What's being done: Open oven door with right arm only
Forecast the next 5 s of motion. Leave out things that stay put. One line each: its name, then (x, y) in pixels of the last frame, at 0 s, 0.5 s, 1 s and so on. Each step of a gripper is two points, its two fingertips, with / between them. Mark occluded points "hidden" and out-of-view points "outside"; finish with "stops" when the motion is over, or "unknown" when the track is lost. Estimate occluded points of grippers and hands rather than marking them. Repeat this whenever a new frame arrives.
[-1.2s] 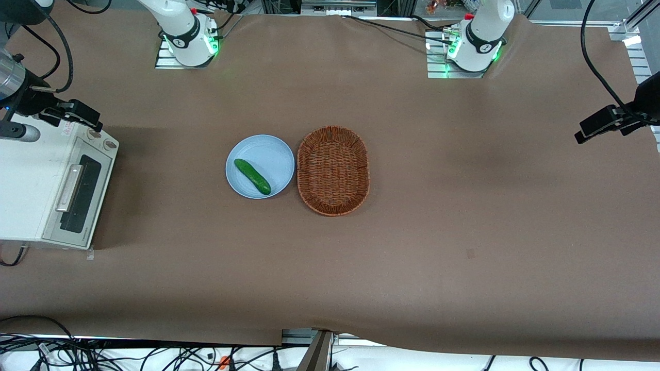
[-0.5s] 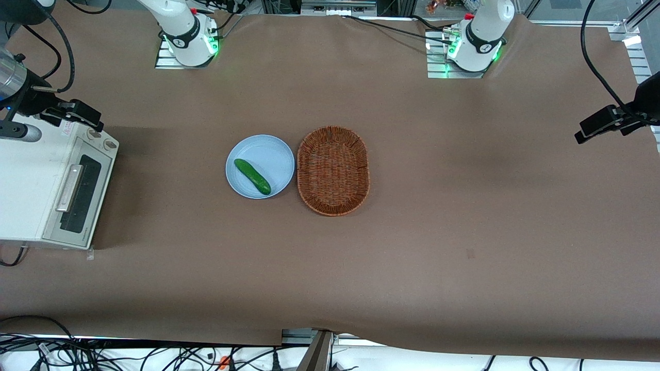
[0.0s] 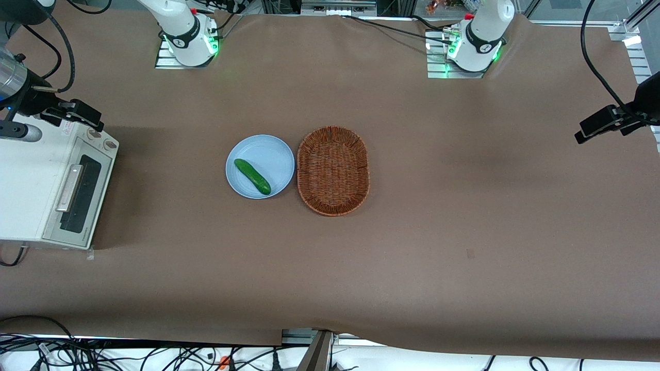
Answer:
gripper: (62, 124)/(100, 128) (63, 124)/(100, 128) (64, 124)/(101, 128) (80, 133)/(111, 137) (78, 148)/(81, 149) (68, 181)/(68, 181) (62, 192)/(63, 192) (68, 198)/(68, 198) (68, 198)/(68, 198) (74, 199)/(75, 199) (96, 202)/(96, 202)

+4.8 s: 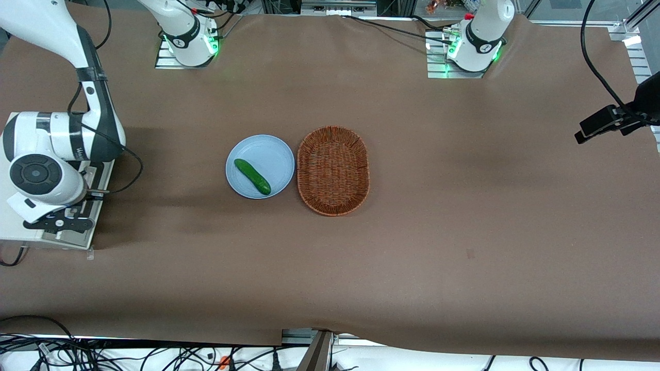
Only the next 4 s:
toaster oven door: (82, 193) (91, 193) (105, 195) (112, 197) (118, 199) (122, 202) stops
gripper: (84, 200)/(84, 200) (106, 204)/(106, 204) (128, 209)/(128, 209) (146, 216)/(146, 216) (151, 217)/(151, 217) (155, 217)/(156, 217) (143, 208)/(149, 208) (62, 163)/(97, 162) (30, 118)/(71, 119)

